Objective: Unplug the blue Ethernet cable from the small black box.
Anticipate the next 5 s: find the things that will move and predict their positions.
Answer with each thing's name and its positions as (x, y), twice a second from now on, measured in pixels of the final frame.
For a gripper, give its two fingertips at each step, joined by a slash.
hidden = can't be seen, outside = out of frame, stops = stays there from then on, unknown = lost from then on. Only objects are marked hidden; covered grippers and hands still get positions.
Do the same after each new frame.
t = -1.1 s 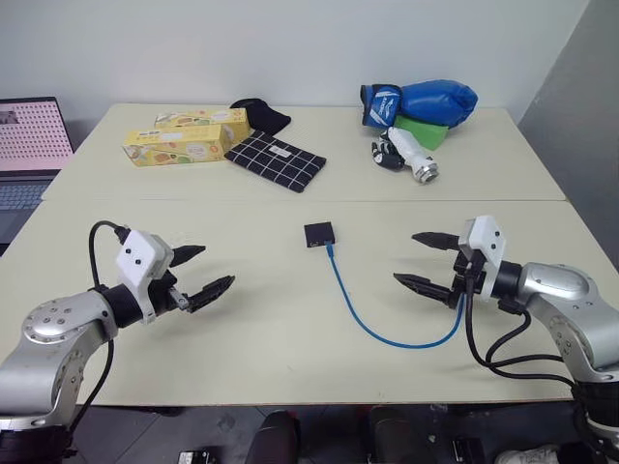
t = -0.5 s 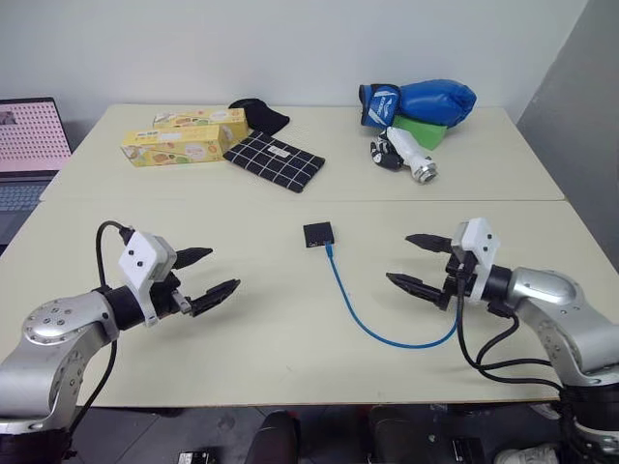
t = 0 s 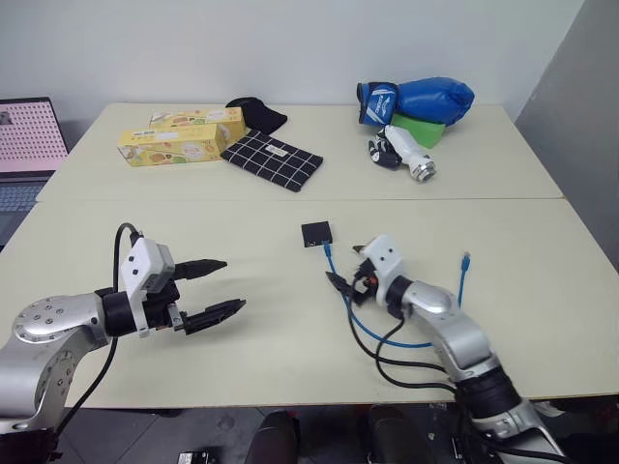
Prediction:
small black box: (318, 234) (316, 234) (306, 241) (279, 270) (274, 280) (279, 285) (287, 294) stops
blue Ethernet cable: (399, 307) (399, 306) (400, 303) (404, 297) (408, 297) (412, 300) (416, 306) (420, 305) stops
left gripper: (227, 264)/(246, 302) (225, 260)/(244, 297) (230, 261)/(249, 293) (260, 268)/(273, 289) (273, 273)/(283, 286) (276, 284)/(283, 291) (285, 293)/(291, 301) stops
right gripper: (352, 247)/(325, 272) (338, 250)/(321, 260) (329, 248)/(325, 252) (309, 254)/(309, 263) (304, 259)/(305, 269) (309, 256)/(310, 274) (317, 250)/(318, 283) (307, 266)/(304, 290) (306, 274)/(302, 297) (307, 276)/(303, 298) (308, 279)/(305, 297)

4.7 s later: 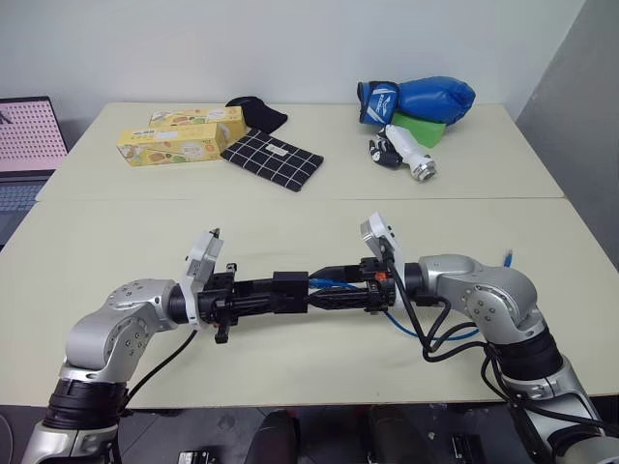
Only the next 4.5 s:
small black box: (290, 292) (291, 294) (291, 295) (291, 297) (283, 300) (274, 301) (247, 260) (217, 234) (194, 236) (192, 240)
blue Ethernet cable: (421, 304) (422, 305) (423, 306) (424, 306) (429, 308) (441, 299) (454, 295) (463, 293) stops
left gripper: (289, 291)/(295, 299) (290, 293)/(295, 301) (290, 295)/(296, 303) (290, 297)/(296, 305) (282, 300)/(288, 308) (273, 300)/(279, 307) (244, 258)/(253, 265) (213, 232)/(224, 237) (187, 238)/(210, 242) (180, 256)/(214, 263)
right gripper: (308, 277)/(304, 299) (309, 281)/(307, 296) (310, 284)/(309, 294) (312, 286)/(310, 294) (324, 284)/(323, 292) (346, 248)/(345, 253) (363, 224)/(353, 242) (347, 217)/(332, 247) (309, 230)/(297, 266) (315, 234)/(304, 270)

